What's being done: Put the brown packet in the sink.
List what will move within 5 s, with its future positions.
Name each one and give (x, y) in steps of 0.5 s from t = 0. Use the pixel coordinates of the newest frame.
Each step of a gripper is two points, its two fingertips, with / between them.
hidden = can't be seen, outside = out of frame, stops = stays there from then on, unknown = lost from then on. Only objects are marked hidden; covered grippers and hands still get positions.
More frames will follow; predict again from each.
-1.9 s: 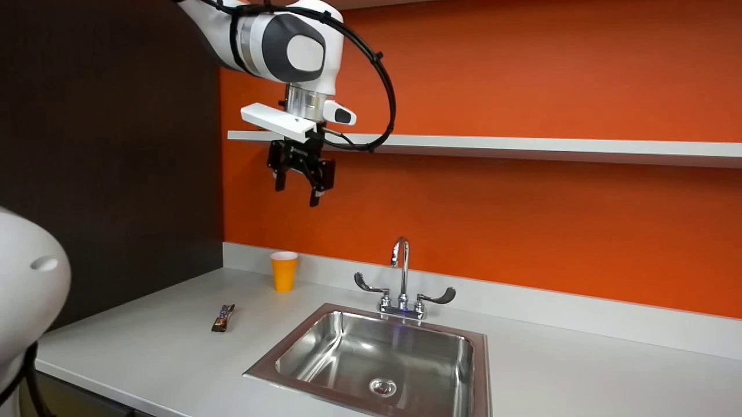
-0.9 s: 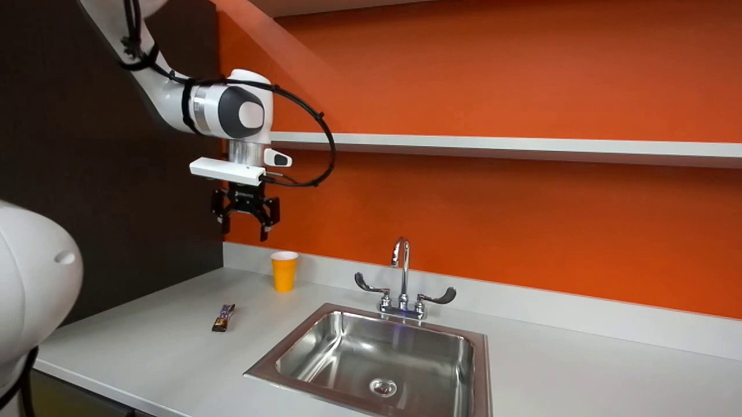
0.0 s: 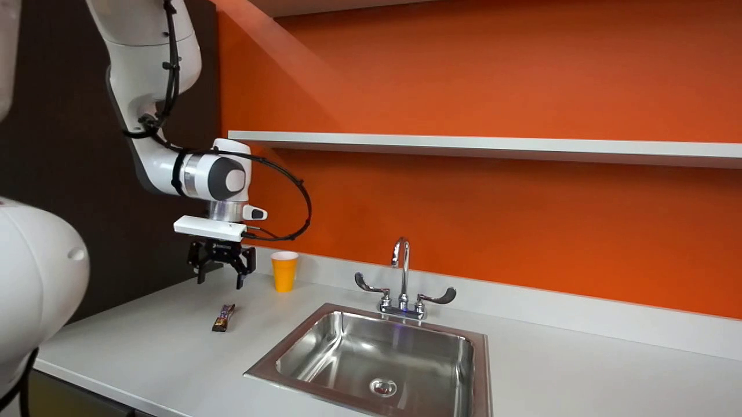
brown candy bar packet: (224, 317) (224, 317) (224, 317) (224, 317) (224, 317) (224, 317) (224, 317) (223, 317) (221, 317) (221, 315) (241, 305)
gripper: (240, 287)/(204, 283) (240, 297)/(205, 294) (242, 309)/(207, 308) (240, 314)/(205, 313) (234, 317)/(198, 318) (233, 317)/(197, 318) (230, 318)/(195, 319) (232, 315)/(197, 316) (228, 317)/(207, 318) (224, 316)/(217, 316) (232, 308)/(226, 308)

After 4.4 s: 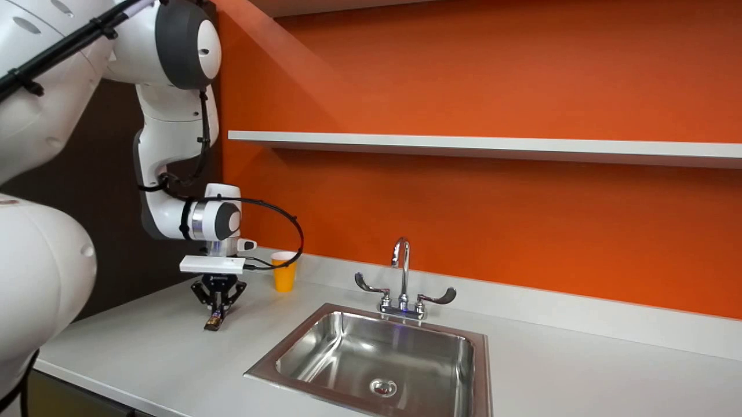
brown candy bar packet: (217, 317) (237, 307) (257, 297) (282, 290) (326, 297) (343, 315) (344, 335) (341, 356) (339, 370) (339, 375) (341, 376)
gripper: (223, 317)/(216, 317) (230, 312)/(223, 312) (248, 293)/(242, 293) (287, 290)/(282, 289) (330, 298)/(325, 297) (348, 316)/(343, 314) (350, 340)/(345, 337) (346, 359)/(341, 356) (341, 376)/(336, 373) (340, 382)/(335, 378) (339, 383)/(334, 380)

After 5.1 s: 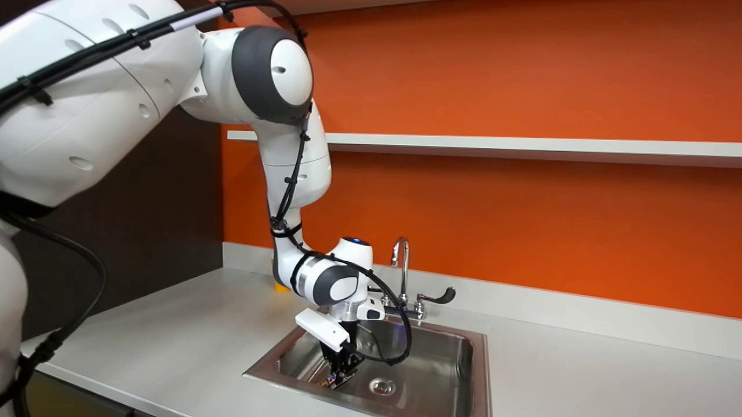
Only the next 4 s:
gripper: (339, 383)/(334, 380) (345, 384)/(330, 374) (340, 394)/(315, 377) (342, 390)/(317, 373) (364, 351)/(339, 336) (371, 337)/(345, 324) (354, 327)/(327, 314) (329, 312)/(302, 296) (309, 295)/(282, 276)

